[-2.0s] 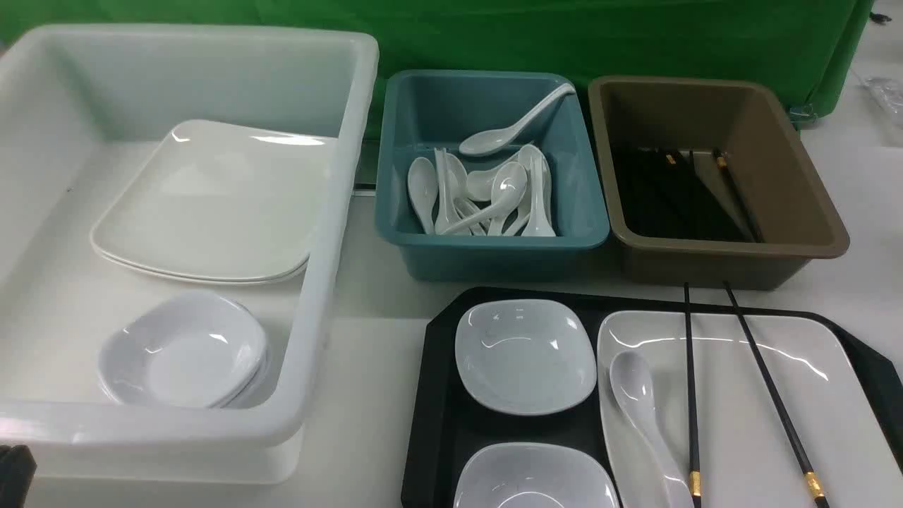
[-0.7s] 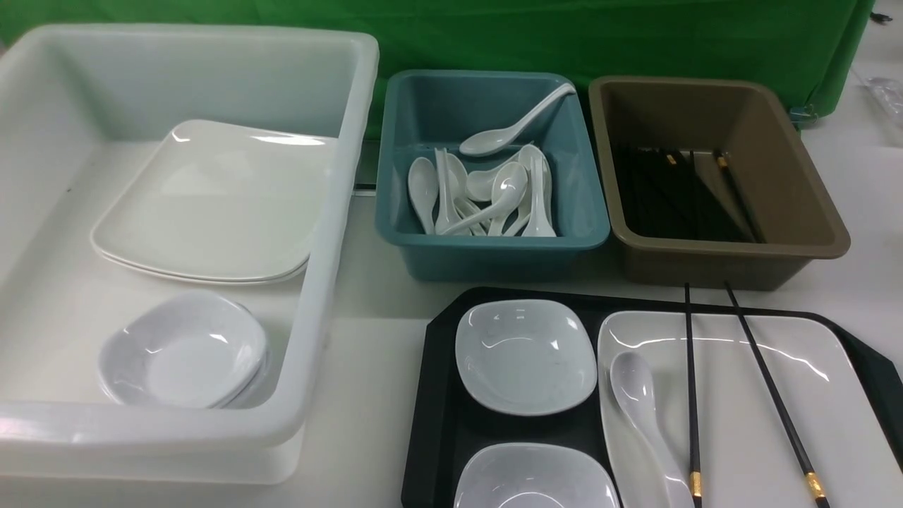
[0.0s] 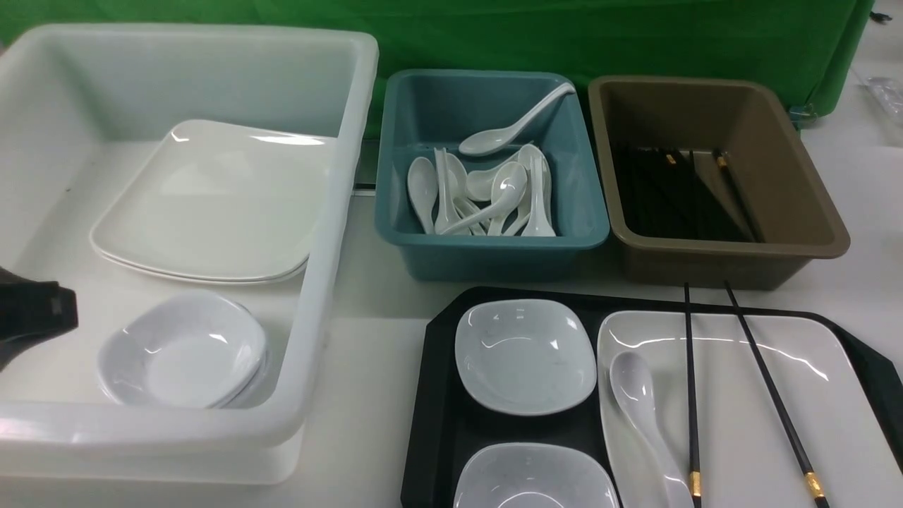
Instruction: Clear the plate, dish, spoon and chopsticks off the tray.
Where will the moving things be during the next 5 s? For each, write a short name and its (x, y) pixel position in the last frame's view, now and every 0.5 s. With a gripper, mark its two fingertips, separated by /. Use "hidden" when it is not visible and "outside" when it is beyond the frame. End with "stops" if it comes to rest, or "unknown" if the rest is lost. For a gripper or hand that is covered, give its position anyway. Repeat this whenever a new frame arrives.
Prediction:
black chopstick with gold band: (777, 399) (777, 399) (777, 399) (797, 395) (752, 113) (720, 160) (694, 198) stops
black chopstick with gold band: (691, 399) (691, 399) (691, 399) (691, 399) (691, 399) (691, 399) (696, 398) (721, 392) (733, 224) (688, 156) (674, 195)
robot's left gripper: (38, 308)/(41, 308) (39, 315)/(42, 315) (48, 315)/(51, 315) (55, 314)/(58, 314) (55, 312)/(58, 312) (50, 334)/(53, 334) (49, 319)/(52, 319) (49, 315)/(52, 315) (49, 318)/(51, 318) (52, 357)/(55, 357) (51, 340)/(54, 340)
robot's right gripper: outside (750, 353)/(817, 344) (737, 374)/(779, 367) (773, 355)/(781, 354) (750, 81)/(758, 80) (689, 132)/(727, 134) (715, 258)/(727, 256) (667, 354)/(697, 350) (715, 164)/(723, 164) (686, 89)/(721, 90) (702, 241)/(706, 240)

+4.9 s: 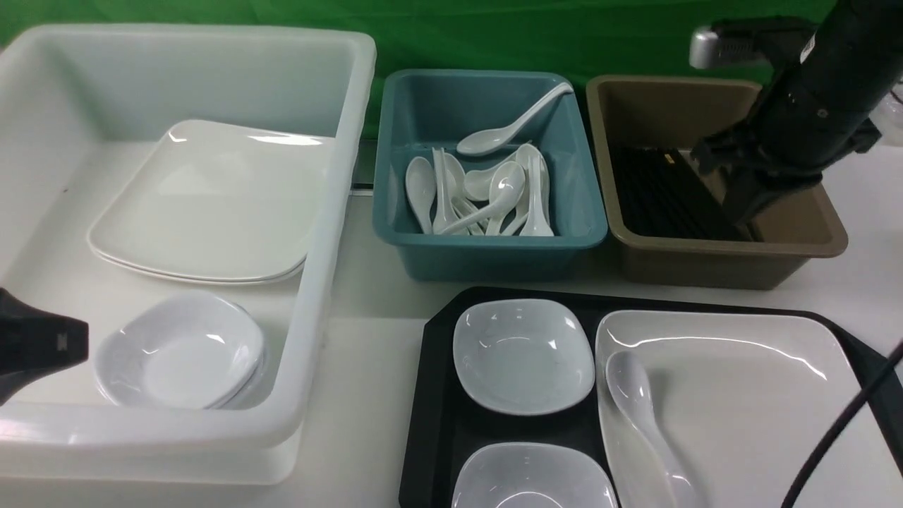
white soup spoon: (646, 425) (646, 425) (628, 270) (571, 176) (487, 183) (486, 196) stops
small white dish: (535, 494) (535, 494) (535, 494) (535, 494) (535, 494) (535, 494) (535, 494) (535, 494) (530, 478) (454, 329) (330, 269)
robot's left gripper: (51, 342)/(54, 342) (52, 354)/(55, 354) (54, 354)/(57, 354) (102, 343)/(105, 343) (184, 398)/(184, 398) (423, 464)/(423, 464) (499, 416)/(514, 427) (473, 441)/(518, 479) (475, 468)/(491, 480) (470, 315)/(473, 316) (33, 198)/(36, 197)
robot's right gripper: (723, 180)/(727, 179) (636, 431)/(685, 406) (652, 427)/(668, 419) (541, 105)/(558, 100) (500, 119)/(546, 105) (784, 6)/(787, 5) outside outside outside outside outside

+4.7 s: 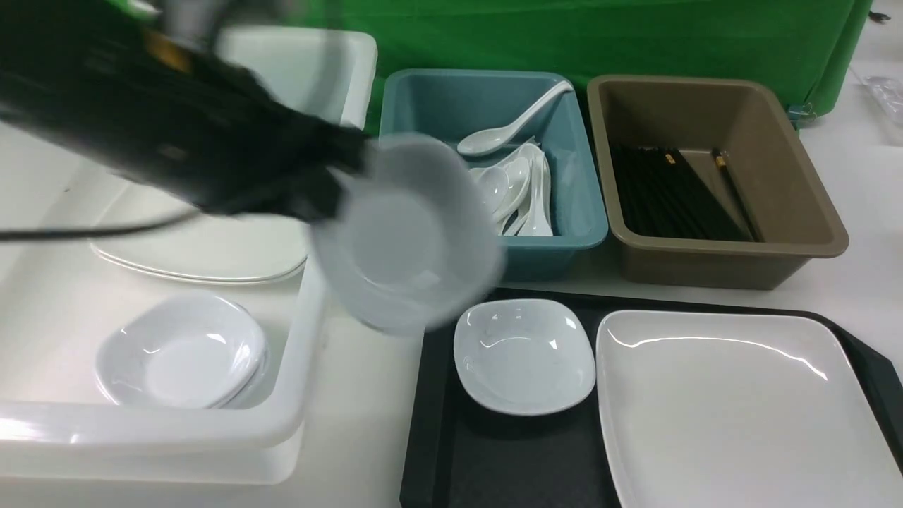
small white dish: (405, 234) (281, 293) (157, 351) (171, 352) (182, 350) stops
small white dish: (525, 356) (525, 356) (525, 356) (525, 356) (525, 356) (523, 356) (520, 356) (521, 344) (529, 315) (474, 278) (179, 230)
robot's left gripper: (336, 207)/(339, 207) (37, 293)/(40, 292) (59, 345)/(77, 335) (34, 234)/(98, 216) (417, 243)/(417, 243) (547, 384)/(566, 408) (536, 376)/(563, 425) (546, 394)/(554, 406) (556, 361)/(558, 363) (588, 235)/(590, 236) (233, 178)/(235, 179)

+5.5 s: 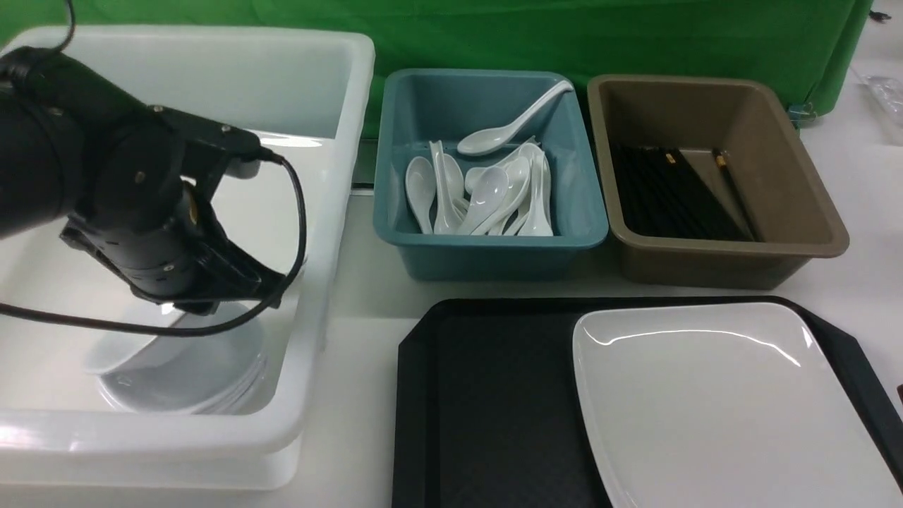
small white dish: (164, 336) (175, 348) (178, 350) (178, 350) hidden hidden (178, 350) stops
large white square plate: (731, 416) (731, 416) (731, 416) (731, 416) (734, 415) (732, 414) (694, 403) (606, 375) (566, 364) (549, 346) (540, 317)
robot's left gripper: (210, 289)/(212, 290) (208, 265)/(260, 279) (561, 310)/(563, 310) (572, 366)/(616, 375) (587, 362)/(640, 370) (611, 354)/(622, 355) (593, 301)/(597, 303) (542, 235)/(544, 236) (484, 167)/(487, 168) (497, 204)/(500, 204) (497, 160)/(500, 161)

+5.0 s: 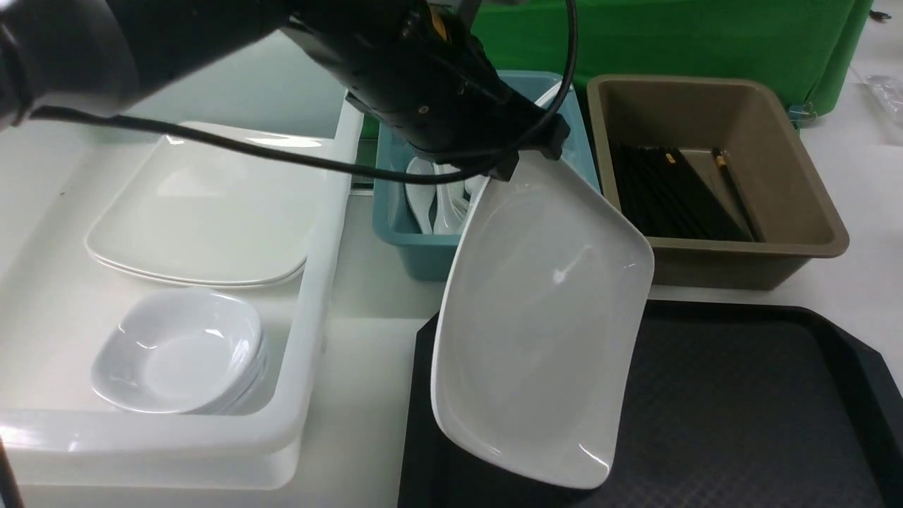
large white square plate: (540, 317) (540, 292) (514, 226) (311, 120) (144, 41) (140, 78) (185, 143) (207, 166) (216, 178) (226, 190) (231, 198)
robot's left gripper: (497, 160)/(500, 161) (498, 125)/(502, 126) (451, 50)/(455, 51) outside outside outside (47, 100)/(50, 98) (78, 179)/(81, 178) (82, 238)/(112, 222) (79, 208)/(103, 200) (224, 99)/(224, 99)

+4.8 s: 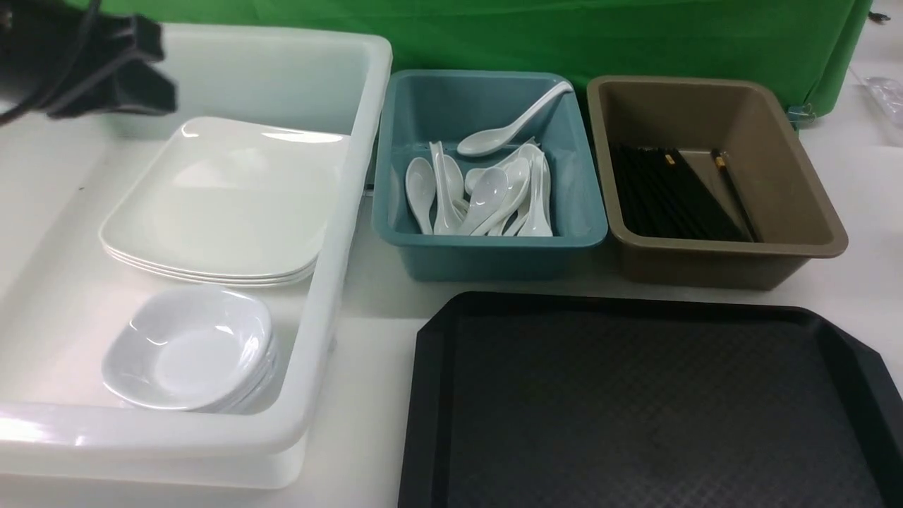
robot's left gripper: (157, 101)/(157, 101) (151, 241)/(152, 241) (61, 348)/(62, 349) (73, 373)/(74, 373) outside (1, 463)/(3, 463) stops

